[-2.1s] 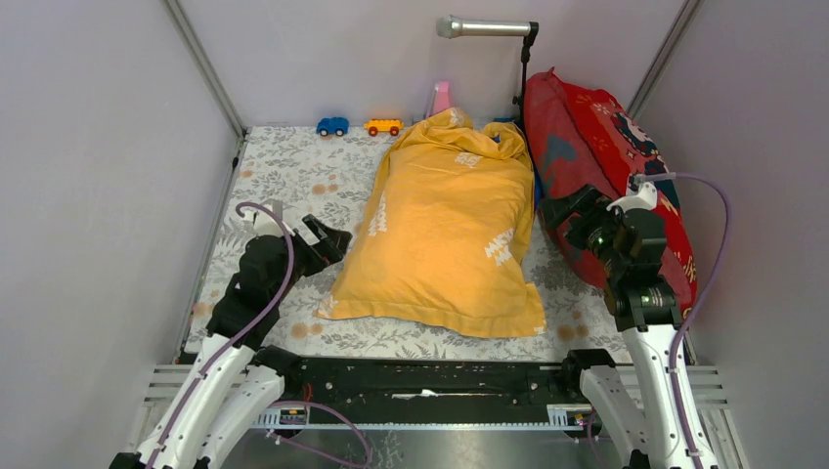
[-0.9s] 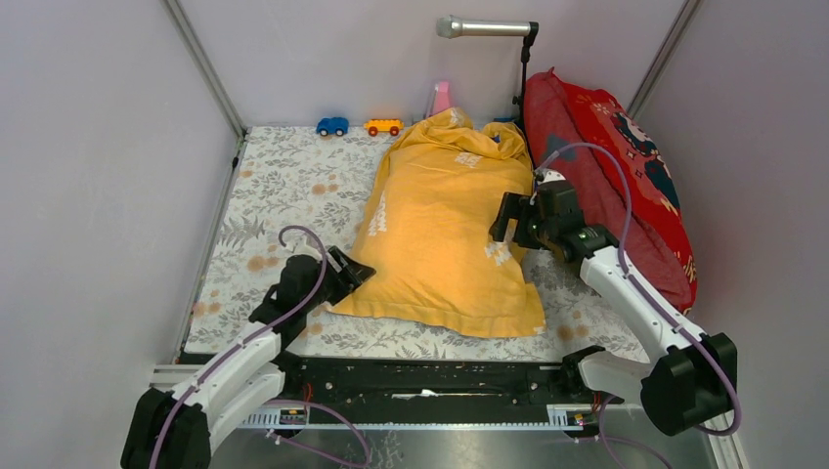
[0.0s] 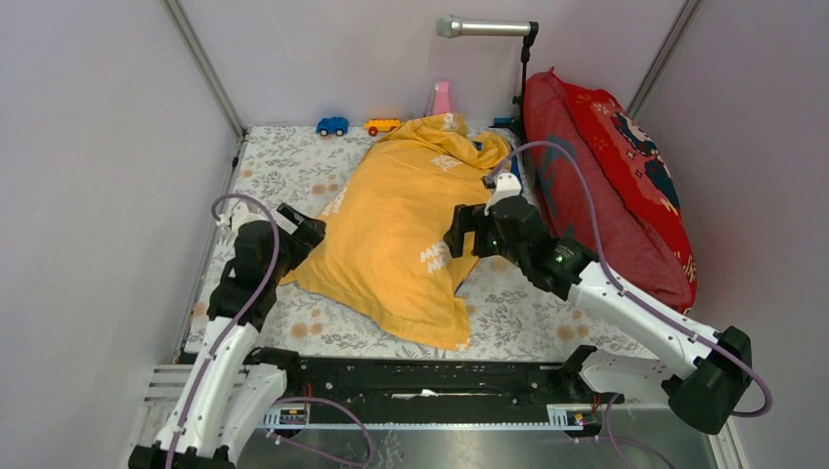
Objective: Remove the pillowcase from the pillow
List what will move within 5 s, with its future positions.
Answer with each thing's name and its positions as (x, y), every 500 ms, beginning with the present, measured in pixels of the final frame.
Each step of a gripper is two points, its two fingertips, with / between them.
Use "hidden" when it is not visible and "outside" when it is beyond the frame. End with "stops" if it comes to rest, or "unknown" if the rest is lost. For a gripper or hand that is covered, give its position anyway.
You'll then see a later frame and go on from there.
yellow pillowcase: (400, 228) (402, 228) (401, 221) (396, 206) (388, 197) (383, 197) (368, 203) (361, 205) (360, 205) (366, 209) (381, 218)
robot's left gripper: (298, 248)/(323, 223) (339, 292)/(355, 268) (357, 282)/(375, 260) (326, 219)/(347, 195) (312, 209)/(335, 182) (362, 239)/(384, 228) (276, 241)/(302, 212) (343, 221)/(378, 208) (317, 246)/(343, 223) (307, 253)/(329, 227) (298, 256)/(322, 228)
robot's right gripper: (445, 237)/(481, 231) (458, 211)/(494, 211) (429, 246)/(462, 240) (424, 246)/(459, 232) (451, 232)/(489, 227) (459, 223)/(498, 219) (462, 227)/(501, 223) (444, 230)/(481, 222) (432, 205)/(462, 198) (480, 201)/(480, 201) (533, 223)/(536, 223)

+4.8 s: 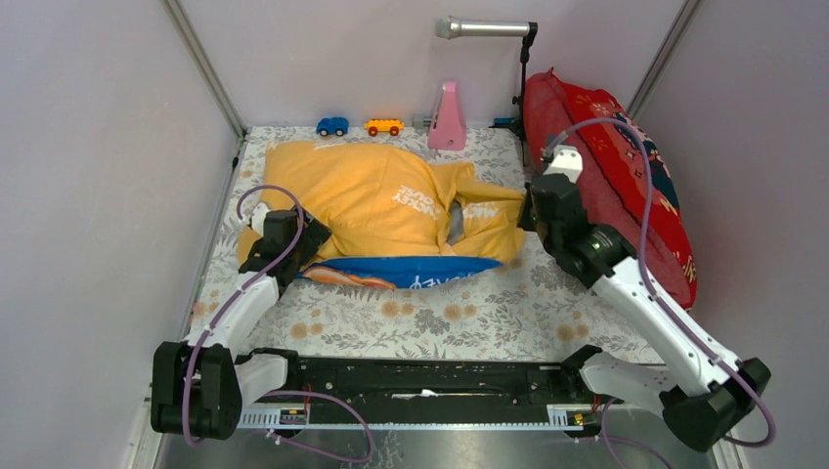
yellow pillowcase: (378, 216) (381, 224) (381, 232) (374, 237) (359, 241) (346, 244) stops
robot's left gripper: (303, 255)/(325, 228) (318, 241)/(348, 220) (391, 237)/(425, 234) (334, 255)/(362, 237) (381, 236)/(416, 239) (404, 259)/(419, 265) (394, 261)/(405, 265) (395, 256)/(403, 258) (396, 253)/(403, 254) (397, 258)/(399, 258) (397, 240)/(398, 240)
robot's right gripper: (526, 204)/(526, 204) (497, 240)/(536, 243) (471, 262)/(506, 261) (469, 271)/(504, 268) (460, 272)/(495, 267) (466, 268)/(501, 265) (470, 265)/(505, 263) (469, 266)/(504, 264) (468, 266)/(504, 263) (468, 267)/(504, 264) (458, 273)/(492, 269)

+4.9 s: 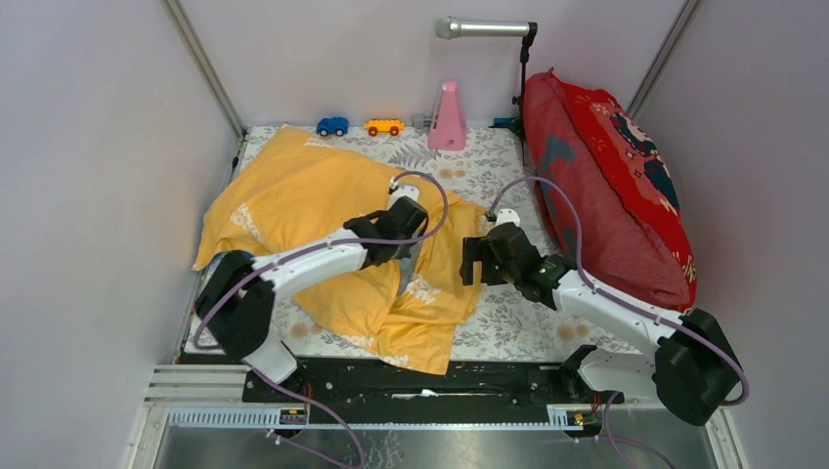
yellow pillowcase: (346, 242) (347, 242) (348, 241) (355, 243) (379, 249) (404, 255) (418, 259) (406, 259) (393, 259) (396, 262) (400, 265)
white pillow with yellow band: hidden hidden hidden hidden hidden hidden hidden hidden (451, 250) (444, 255) (435, 261)
robot's left gripper: (397, 245)/(397, 245) (391, 231)/(392, 231) (392, 216)/(393, 216) (383, 214)/(384, 214) (350, 226)/(386, 226) (310, 218)/(345, 204) (365, 218)/(389, 216) (338, 206)/(338, 206) (308, 212)/(308, 212) (318, 197)/(338, 186) (334, 211)/(368, 199)
robot's right gripper: (461, 272)/(495, 268) (430, 263)/(462, 260) (393, 238)/(419, 249) (385, 237)/(392, 242) (415, 215)/(415, 215) (480, 232)/(480, 232) (491, 251)/(491, 251) (502, 245)/(502, 245) (533, 233)/(533, 233) (503, 247)/(503, 247) (500, 255)/(500, 255)

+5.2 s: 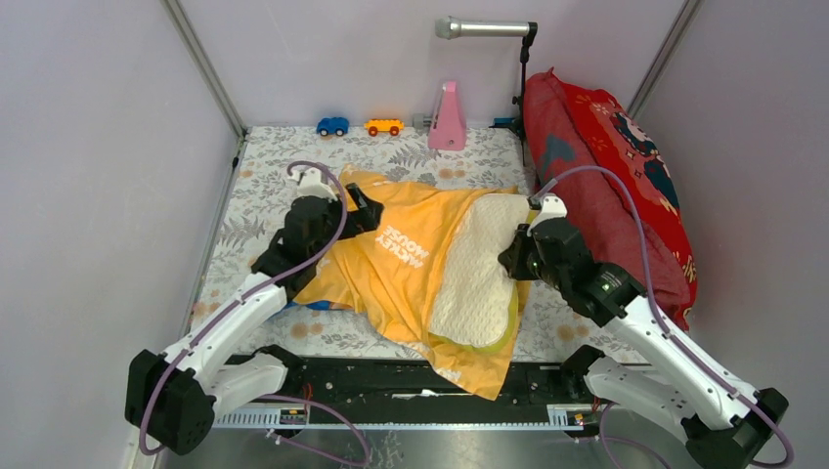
yellow pillowcase: (402, 267) (397, 267) (393, 267) (370, 269) (372, 269) (375, 269) (374, 264) (373, 258) (362, 248) (346, 241) (338, 237)
white pillow with yellow band: (431, 264) (432, 264) (434, 264) (456, 264) (455, 264) (452, 265) (467, 260) (482, 256) (470, 254) (438, 261) (416, 270)
robot's left gripper: (351, 213)/(383, 206) (414, 243)/(442, 254) (418, 247)/(421, 247) (348, 228)/(348, 228) (357, 237)/(381, 231) (336, 259)/(373, 246) (339, 275)/(357, 265) (320, 254)/(320, 254) (300, 214)/(300, 214) (234, 183)/(235, 183) (278, 201)/(302, 171)
robot's right gripper: (501, 256)/(502, 256) (502, 258)/(503, 258) (505, 255)/(506, 255) (544, 246)/(546, 246) (517, 247)/(518, 247) (509, 247)/(510, 247) (511, 248)/(512, 248) (551, 240)/(553, 240) (558, 239)/(559, 239) (535, 231)/(536, 231) (488, 235)/(527, 233)

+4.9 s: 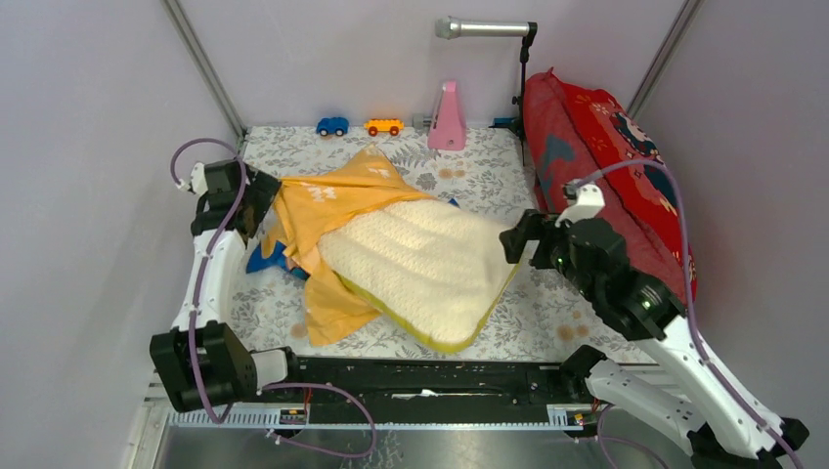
yellow pillowcase: (335, 237) (344, 238) (342, 238) (342, 238) (352, 239) (360, 239) (373, 240) (352, 263) (324, 243) (315, 208) (323, 174)
white pillow with yellow band: (417, 267) (414, 277) (415, 277) (416, 278) (424, 263) (432, 258) (447, 259) (453, 276) (455, 272) (457, 268) (425, 278)
robot's left gripper: (261, 216)/(278, 183) (309, 205)/(342, 185) (318, 260)/(348, 240) (324, 267)/(351, 245) (320, 273)/(344, 251) (325, 268)/(341, 250) (341, 250)/(341, 249) (303, 255)/(303, 254) (270, 210)/(271, 209) (256, 199)/(256, 199) (273, 134)/(281, 121)
robot's right gripper: (501, 234)/(539, 234) (464, 253)/(500, 246) (426, 297)/(457, 278) (411, 346)/(437, 317) (449, 301)/(449, 301) (469, 286)/(469, 286) (491, 271)/(491, 271) (558, 252)/(558, 252) (546, 245)/(546, 245) (609, 230)/(609, 230) (516, 241)/(516, 241)

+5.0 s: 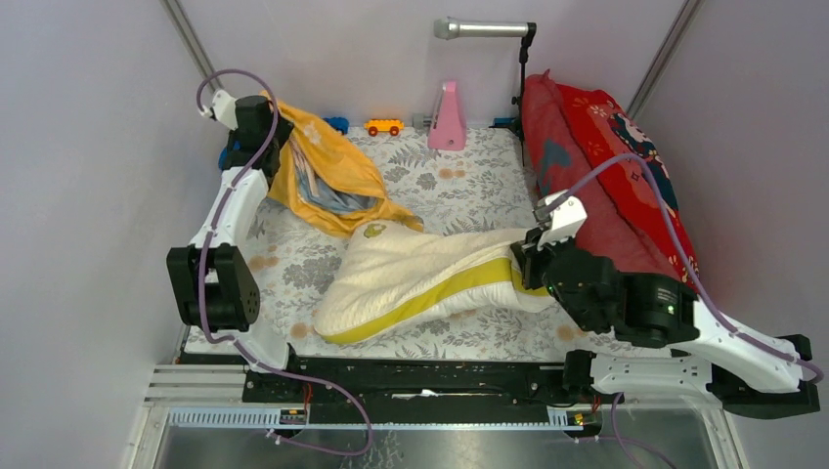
yellow pillowcase: (323, 174) (326, 167) (320, 161) (319, 161) (314, 158) (303, 152) stops
white pillow with yellow band: (425, 279) (418, 273) (405, 275) (398, 273) (397, 259) (388, 231) stops
silver microphone on black stand: (501, 52) (479, 64) (452, 97) (424, 140) stops
robot's left gripper: (272, 135)/(281, 120) (289, 171)/(310, 141) (318, 243)/(344, 218) (318, 267)/(345, 243) (318, 237)/(319, 236) (289, 227)/(310, 198) (298, 253)/(325, 233) (306, 242)/(338, 229) (283, 229)/(318, 217) stops
robot's right gripper: (515, 242)/(515, 242) (497, 250)/(497, 250) (462, 282)/(462, 282) (456, 296)/(456, 296) (454, 271)/(454, 271) (434, 223)/(471, 213) (491, 236)/(529, 234) (517, 221)/(552, 224) (530, 224)/(565, 226) stops

